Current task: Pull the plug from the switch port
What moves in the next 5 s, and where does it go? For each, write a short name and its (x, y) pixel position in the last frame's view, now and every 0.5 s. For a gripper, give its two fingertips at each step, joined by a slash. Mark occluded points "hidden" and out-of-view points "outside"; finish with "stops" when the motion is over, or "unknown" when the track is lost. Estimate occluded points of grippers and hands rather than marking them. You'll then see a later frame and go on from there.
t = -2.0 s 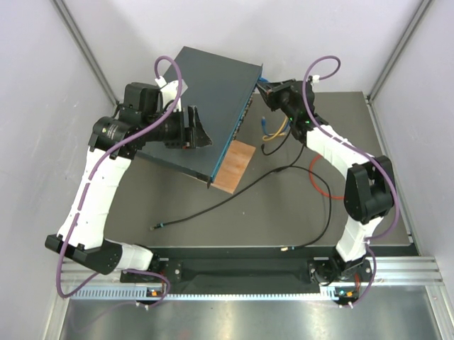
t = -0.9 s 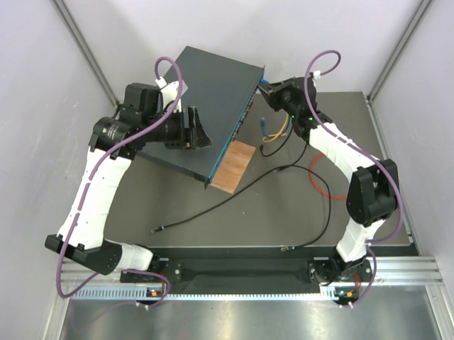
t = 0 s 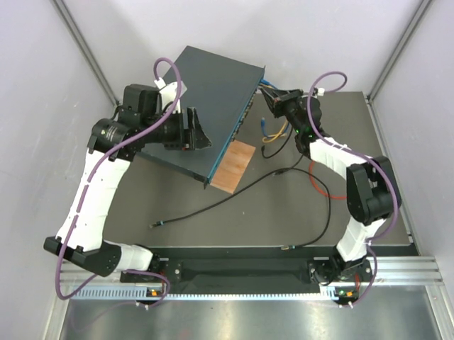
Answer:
short black network cable: (288, 136) (295, 136) (347, 140) (371, 154) (359, 158) (352, 164) stops
long black network cable: (262, 205) (265, 205) (283, 205) (292, 212) stops
robot's left gripper: (194, 144)/(211, 144) (194, 145)/(211, 145) (191, 140)/(209, 140) (185, 136)/(204, 138) (182, 127)/(203, 130) (186, 124)/(206, 126) stops
robot's right gripper: (264, 89)/(264, 89) (269, 94)/(269, 95) (317, 80)/(318, 81) (339, 121)/(339, 121) (325, 129)/(326, 130) (316, 130)/(322, 140) (295, 109)/(304, 118) (281, 79)/(288, 87) (266, 85)/(269, 90) (265, 85)/(266, 90) (260, 85)/(261, 90)

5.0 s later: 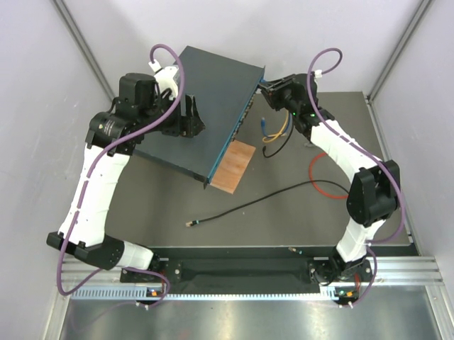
robot's left gripper: (184, 124)/(204, 127) (184, 124)/(204, 127) (183, 124)/(204, 127) (187, 128)/(207, 130) (191, 128)/(210, 128) (190, 132)/(209, 132) (183, 123)/(203, 124) (185, 131)/(205, 130) (187, 132)/(207, 131) (189, 133)/(209, 132) (190, 134)/(209, 133)
robot's right gripper: (260, 85)/(262, 90) (260, 86)/(261, 90) (262, 81)/(266, 87) (272, 66)/(276, 72) (275, 70)/(279, 75) (260, 88)/(263, 92) (266, 67)/(270, 71) (272, 71)/(276, 75) (267, 78)/(268, 82) (266, 76)/(267, 80) (264, 79)/(267, 84)

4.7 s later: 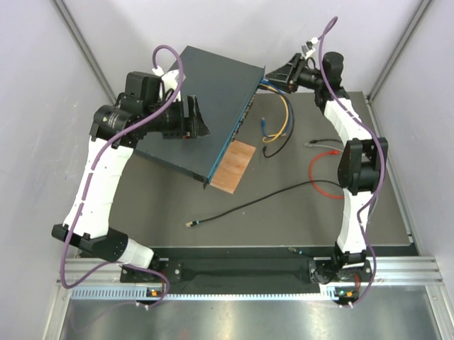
robot's left gripper: (190, 134)/(209, 133) (190, 134)/(209, 133) (195, 133)/(213, 132) (236, 142)/(257, 148) (283, 168)/(305, 183) (288, 181)/(306, 196) (279, 196)/(297, 208) (307, 209)/(328, 222) (308, 179)/(328, 191) (246, 103)/(275, 107) (185, 103)/(216, 102)
robot's right gripper: (265, 77)/(267, 82) (263, 80)/(265, 85) (263, 79)/(266, 84) (274, 83)/(279, 88) (302, 87)/(310, 92) (312, 106)/(318, 109) (320, 100)/(326, 103) (323, 91)/(329, 95) (321, 93)/(328, 97) (280, 99)/(284, 105) (264, 84)/(266, 90)

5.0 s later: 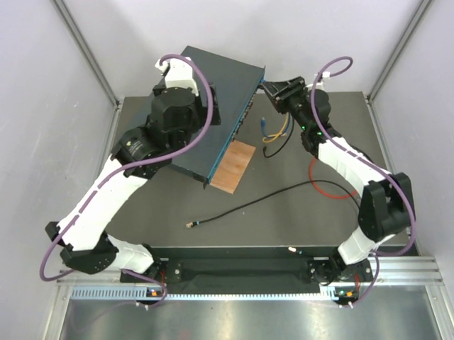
robot's left gripper: (183, 104)/(214, 102) (173, 106)/(205, 106) (174, 107)/(206, 108) (173, 107)/(205, 108) (174, 107)/(205, 108) (175, 108)/(206, 110) (175, 108)/(206, 110) (175, 108)/(206, 109) (175, 109)/(205, 109) (176, 110)/(206, 111) (179, 112)/(208, 111)
robot's right gripper: (263, 84)/(265, 89) (260, 86)/(261, 91) (261, 87)/(262, 91) (259, 86)/(260, 91) (259, 83)/(259, 86) (258, 83)/(259, 85) (258, 82)/(258, 85) (258, 81)/(258, 83) (258, 83)/(258, 84) (260, 82)/(260, 83) (269, 86)/(269, 87)

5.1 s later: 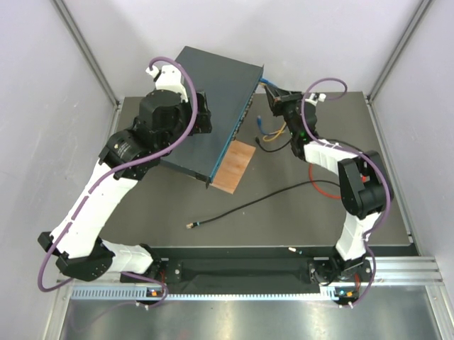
short black network cable: (279, 123) (309, 138) (340, 153) (359, 163) (355, 162) stops
robot's left gripper: (179, 114)/(208, 113) (182, 119)/(211, 120) (189, 126)/(216, 130) (185, 129)/(212, 135) (183, 133)/(210, 139) (189, 130)/(216, 136) (185, 120)/(212, 129) stops
robot's right gripper: (268, 85)/(268, 86) (274, 92)/(274, 93) (336, 118)/(336, 119) (331, 124)/(335, 134) (313, 102)/(323, 114) (287, 83)/(291, 90) (265, 77)/(269, 83) (264, 70)/(268, 74) (265, 77)/(268, 82) (262, 81)/(265, 86) (261, 80)/(264, 85)

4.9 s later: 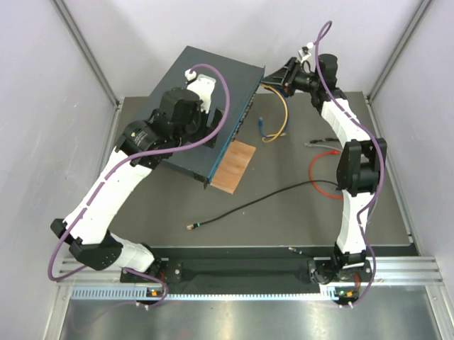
blue network cable: (275, 112) (276, 112) (275, 112) (275, 112) (275, 112) (276, 113) (276, 113) (280, 113) (281, 114) (280, 113) (289, 132)
robot's right gripper: (261, 81)/(264, 86) (262, 78)/(263, 82) (261, 79)/(263, 82) (261, 82)/(262, 86) (260, 82)/(261, 86) (259, 82)/(260, 86) (259, 81)/(260, 85) (260, 82)/(261, 84) (263, 84)/(264, 86) (265, 84)/(265, 86) (293, 89)/(293, 90)

